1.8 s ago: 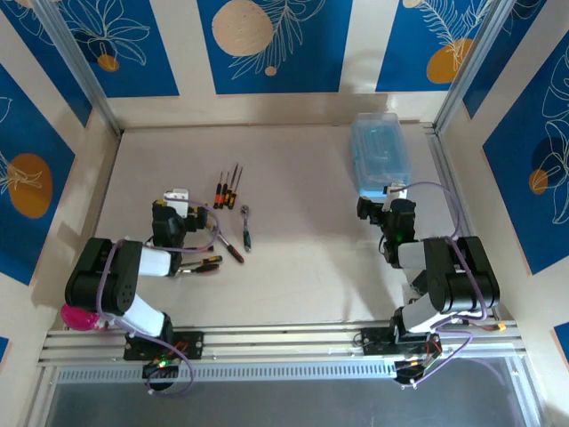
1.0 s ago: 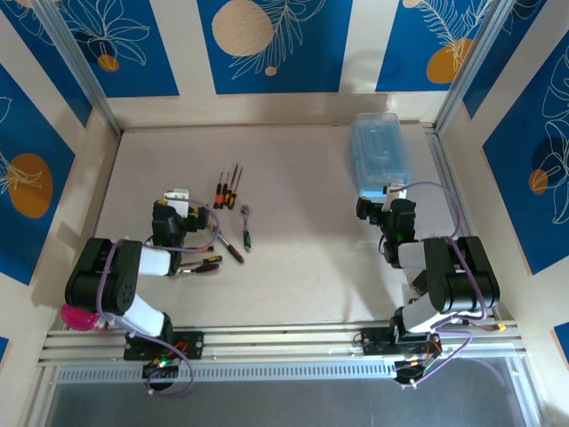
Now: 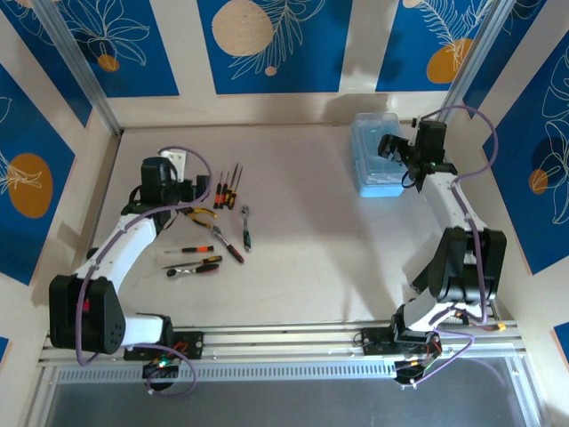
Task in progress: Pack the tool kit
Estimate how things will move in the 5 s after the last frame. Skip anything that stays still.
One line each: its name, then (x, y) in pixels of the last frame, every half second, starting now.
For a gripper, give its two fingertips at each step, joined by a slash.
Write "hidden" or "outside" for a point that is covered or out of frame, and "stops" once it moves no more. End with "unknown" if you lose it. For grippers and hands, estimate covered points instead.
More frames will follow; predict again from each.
blue toolbox with clear lid: (380, 156) (380, 156) (374, 161) (352, 187) (338, 205) (336, 205) (311, 209) (296, 209) stops
robot's left gripper: (172, 176)/(204, 179) (181, 186)/(211, 189) (183, 188)/(213, 191) (187, 189)/(217, 193) (210, 195)/(238, 201) (245, 208)/(269, 218) (262, 198)/(285, 207) (276, 189)/(299, 199) (286, 186)/(309, 198) (278, 188)/(303, 197) (273, 194)/(298, 195)
robot's right gripper: (388, 144)/(418, 153) (383, 152)/(410, 161) (381, 152)/(402, 159) (356, 185)/(377, 191) (340, 203)/(370, 208) (335, 200)/(360, 202) (322, 203)/(334, 209) (314, 205)/(323, 217) (322, 209)/(335, 224) (318, 189)/(336, 198) (314, 191)/(324, 196)

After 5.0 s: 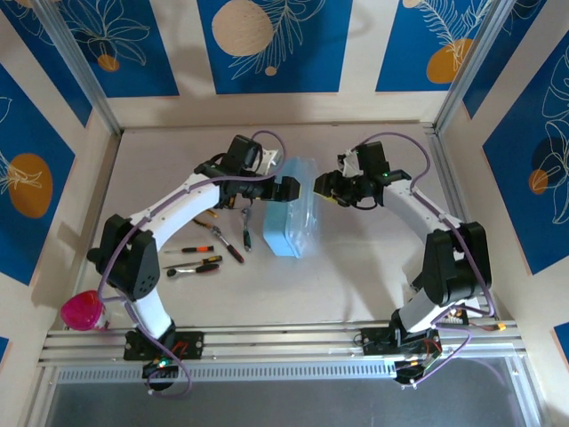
blue toolbox with clear lid: (293, 207) (291, 206) (293, 202) (296, 198) (297, 196) (295, 195) (293, 195) (293, 195) (294, 195) (297, 195) (300, 196)
robot's left gripper: (273, 194)/(298, 195) (277, 193)/(301, 190) (280, 188)/(298, 181) (280, 185)/(294, 178) (282, 182)/(293, 174) (276, 183)/(295, 177) (273, 184)/(294, 179) (273, 184)/(294, 178) (276, 183)/(298, 177) (282, 184)/(303, 179) (284, 184)/(306, 179)
robot's right gripper: (313, 191)/(323, 196) (308, 187)/(315, 191) (309, 182)/(315, 185) (310, 179)/(316, 182) (311, 177)/(317, 180) (307, 176)/(313, 178) (304, 175)/(309, 178) (302, 175)/(311, 179) (305, 176)/(317, 182) (306, 180)/(318, 188) (308, 185)/(316, 190)

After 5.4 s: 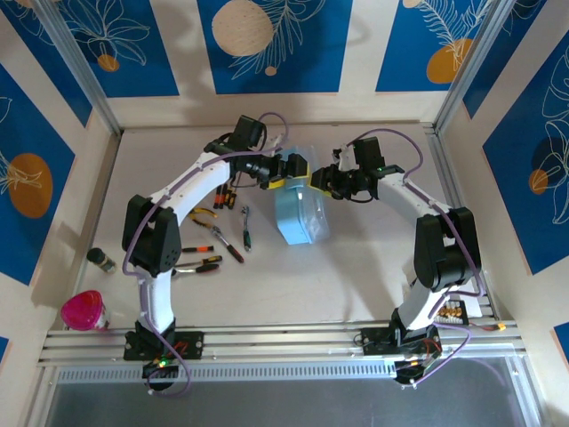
blue toolbox with clear lid: (300, 196) (302, 194) (304, 193) (307, 192) (312, 191) (316, 190) (321, 191) (326, 191) stops
robot's left gripper: (288, 185)/(310, 177) (296, 180)/(313, 167) (298, 180)/(311, 169) (298, 181)/(309, 174) (300, 183)/(310, 176) (298, 184)/(309, 177) (295, 196)/(308, 187) (292, 219)/(307, 208) (271, 198)/(293, 194) (247, 195)/(273, 194) (246, 197)/(272, 197)
robot's right gripper: (308, 186)/(316, 190) (310, 183)/(318, 187) (312, 183)/(319, 187) (313, 182)/(321, 185) (315, 179)/(323, 182) (314, 178)/(322, 181) (311, 176)/(321, 179) (298, 175)/(311, 178) (313, 174)/(329, 174) (310, 181)/(322, 180) (310, 181)/(319, 181)

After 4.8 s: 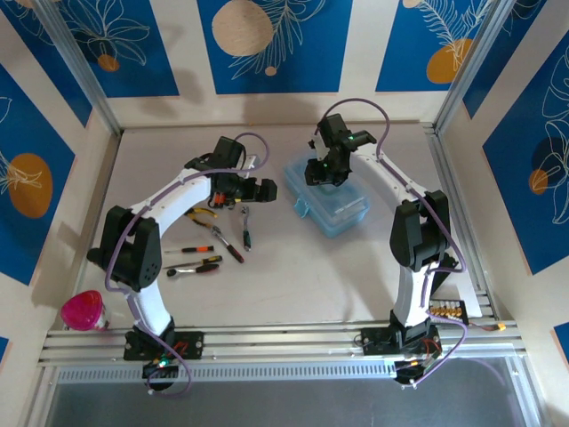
blue toolbox with clear lid: (326, 191) (326, 191) (326, 191) (323, 190) (320, 190) stops
robot's left gripper: (246, 197)/(272, 197) (248, 198)/(274, 197) (264, 194)/(289, 193) (275, 184)/(299, 182) (267, 190)/(291, 188) (262, 189)/(287, 188) (268, 180)/(292, 179) (286, 171)/(308, 170) (297, 172)/(318, 172) (302, 162)/(323, 161) (305, 162)/(326, 161)
robot's right gripper: (311, 182)/(319, 181) (312, 177)/(324, 180) (327, 166)/(353, 167) (326, 181)/(351, 180) (318, 184)/(344, 183) (318, 187)/(339, 187) (324, 186)/(341, 190) (326, 184)/(340, 191) (326, 184)/(339, 191) (335, 177)/(356, 185) (327, 188)/(356, 185)

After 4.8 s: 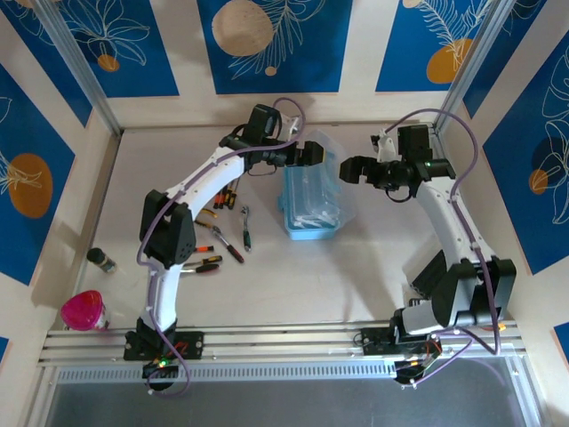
blue toolbox with clear lid: (316, 189) (316, 188) (316, 188) (315, 187) (315, 186) (316, 186) (325, 187) (334, 190) stops
robot's left gripper: (303, 160)/(324, 159) (307, 161)/(329, 159) (311, 159)/(332, 157) (305, 159)/(326, 157) (264, 195)/(288, 193) (265, 202)/(289, 201) (265, 205)/(290, 204) (266, 205)/(291, 204) (253, 182)/(280, 183) (189, 225)/(217, 213) (189, 229)/(203, 220)
robot's right gripper: (341, 174)/(367, 178) (316, 208)/(345, 196) (312, 209)/(341, 192) (319, 204)/(344, 192) (322, 202)/(347, 190) (325, 200)/(350, 189) (350, 191)/(377, 186) (365, 203)/(384, 205) (344, 190)/(377, 189) (310, 202)/(339, 195) (307, 203)/(336, 195)

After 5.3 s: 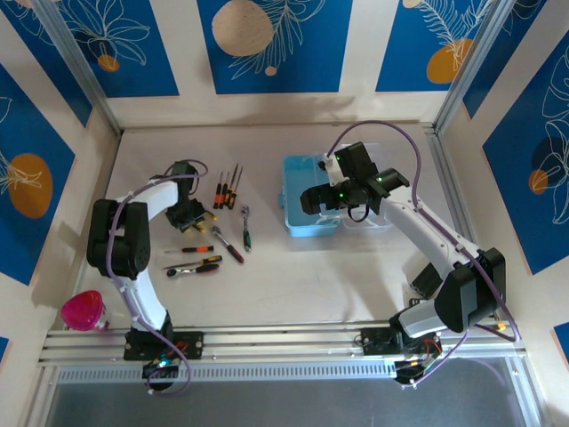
yellow-handled pliers: (196, 216) (196, 207) (227, 176) (261, 162) (282, 166) (297, 168) (304, 182) (302, 192) (298, 196) stops
robot's left gripper: (189, 229)/(197, 224) (192, 224)/(193, 224) (211, 180)/(211, 179) (275, 178)/(276, 178) (282, 181)/(283, 181) (271, 176)/(287, 177) (203, 181)/(233, 176) (195, 200)/(226, 196) (195, 200)/(226, 196) (196, 202)/(226, 197) (192, 213)/(222, 209)
robot's right gripper: (308, 203)/(336, 195) (311, 207)/(340, 199) (301, 195)/(328, 189) (283, 176)/(300, 175) (284, 176)/(292, 175) (299, 175)/(301, 175) (314, 190)/(316, 190) (304, 196)/(306, 196) (299, 201)/(301, 201) (293, 191)/(305, 192) (281, 183)/(312, 179)

